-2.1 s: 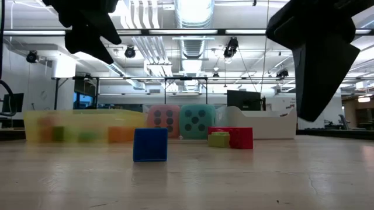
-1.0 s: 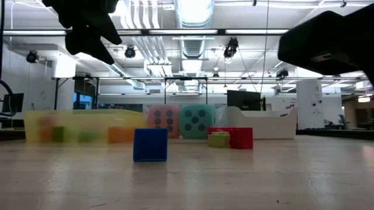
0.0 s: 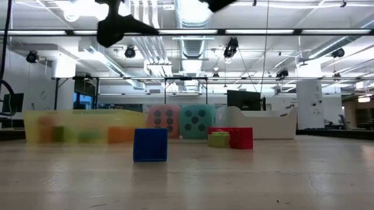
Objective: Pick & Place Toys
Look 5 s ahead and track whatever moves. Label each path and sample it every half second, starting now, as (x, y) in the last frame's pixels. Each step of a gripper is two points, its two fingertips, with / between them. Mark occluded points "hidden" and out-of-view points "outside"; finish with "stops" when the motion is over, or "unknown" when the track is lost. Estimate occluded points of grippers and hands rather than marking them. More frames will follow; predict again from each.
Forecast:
teal toy block: hidden hidden (182, 0) (182, 4) (178, 11) (150, 41) (119, 82) (113, 101) (108, 120) (106, 124) (106, 125)
robot's left gripper: (157, 33)/outside (183, 19)/outside (187, 24)/outside (191, 10)/outside (191, 11)/outside (164, 46)/(168, 39) (115, 98)/(120, 96) (108, 112)/(113, 112) (107, 132)/(112, 133) stops
robot's right gripper: (213, 9)/(215, 6) (199, 8)/(202, 5) (186, 2)/outside (185, 7)/(188, 4) (179, 8)/(189, 5) (195, 7)/(212, 11) (226, 16)/(240, 26) (231, 33)/(243, 37) (230, 33)/(243, 37) stops

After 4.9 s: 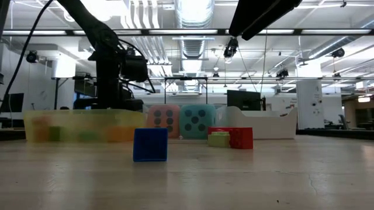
blue toy block: (150, 145) (150, 145) (150, 145) (150, 145) (150, 145) (150, 145) (150, 145) (145, 144) (139, 144) (129, 141) (127, 140)
robot's left gripper: (108, 134)/(113, 134) (104, 134)/(115, 135) (98, 133)/(117, 135) (100, 113)/(118, 110) (102, 81)/(115, 58) (108, 110)/(135, 84) (131, 116)/(169, 100) (129, 143)/(173, 130) (116, 149)/(162, 138) (129, 149)/(150, 145) (129, 150)/(143, 148)
robot's right gripper: (233, 35)/(245, 39) (233, 35)/(245, 39) (235, 36)/(245, 40) (235, 36)/(246, 40) (235, 36)/(245, 40) (248, 43)/(258, 43) (264, 45)/(270, 42) (270, 27)/(275, 27) (268, 23)/(274, 24) stops

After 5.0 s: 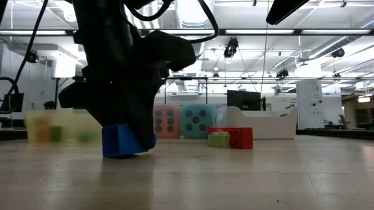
blue toy block: (127, 140) (138, 101) (140, 65) (130, 44) (120, 53) (98, 85) (86, 102) (93, 104) (95, 116) (102, 122) (108, 124)
robot's left gripper: (129, 150)/(143, 148) (144, 120)/(156, 116) (143, 76)/(152, 71) (137, 52)/(145, 47) (120, 62)/(127, 61) (96, 94)/(102, 95) (87, 109)/(93, 109) (97, 109)/(100, 108) (99, 123)/(99, 123) (107, 128)/(104, 128) (114, 126)/(113, 125)
robot's right gripper: (269, 23)/(274, 24) (270, 23)/(273, 23) (269, 23)/(273, 23) (268, 23)/(272, 23) (267, 22)/(271, 23) (265, 23)/(272, 26) (261, 23)/(268, 26) (252, 28)/(258, 28) (245, 30)/(251, 29) stops

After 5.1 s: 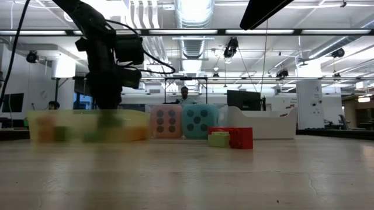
blue toy block: (109, 124) (106, 130) (105, 132) (105, 132) (102, 134) stops
robot's left gripper: (114, 126)/(113, 125) (107, 136)/(107, 134) (107, 139)/(108, 137) (107, 139)/(107, 138) (104, 136)/(104, 134) (107, 118)/(110, 115) (111, 84)/(118, 78) (135, 72)/(137, 65) stops
robot's right gripper: (243, 29)/(250, 29) (243, 29)/(250, 29) (243, 29)/(250, 29) (245, 29)/(251, 30) (245, 29)/(251, 31) (245, 29)/(251, 31) (245, 40)/(258, 43) (238, 85)/(258, 85) (236, 121)/(258, 120) (231, 128)/(254, 128) (235, 132)/(252, 133)

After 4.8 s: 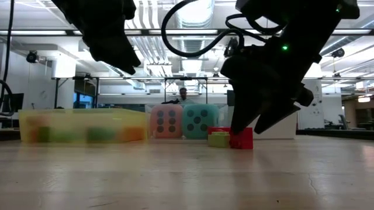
red toy block: (241, 138) (241, 138) (226, 99) (211, 60) (195, 22) (194, 16) (193, 21) (189, 24) (186, 24) (183, 25) (182, 28)
robot's left gripper: (135, 73)/(138, 65) (136, 72)/(140, 64) (136, 72)/(140, 63) (151, 59)/(154, 39) (166, 26)/outside (175, 45)/(181, 9) (179, 40)/(183, 1) (185, 46)/(192, 9) (186, 45)/(192, 7) (188, 33)/(190, 15) (187, 33)/(190, 16)
robot's right gripper: (234, 132)/(255, 132) (231, 138)/(243, 139) (229, 142)/(234, 141) (217, 95)/(220, 96) (193, 31)/(196, 33) (190, 22)/(192, 21) (193, 29)/(194, 28) (191, 33)/(193, 31) (187, 28)/(189, 27) (182, 33)/(185, 30) (177, 33)/(185, 27)

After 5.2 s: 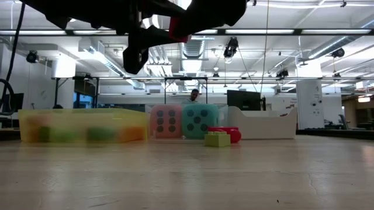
red toy block: (182, 29) (140, 63) (113, 84) (89, 101) (77, 114) (84, 120) (82, 122) (82, 129) (81, 132) stops
robot's left gripper: (187, 34)/(189, 18) (158, 55)/(162, 46) (105, 96)/(111, 94) (80, 115)/(86, 114) (82, 122)/(88, 121) (85, 125)/(91, 124) (85, 127)/(91, 127) (83, 135)/(91, 135) (84, 136)/(92, 136) (82, 137)/(92, 136) (77, 135)/(93, 133)

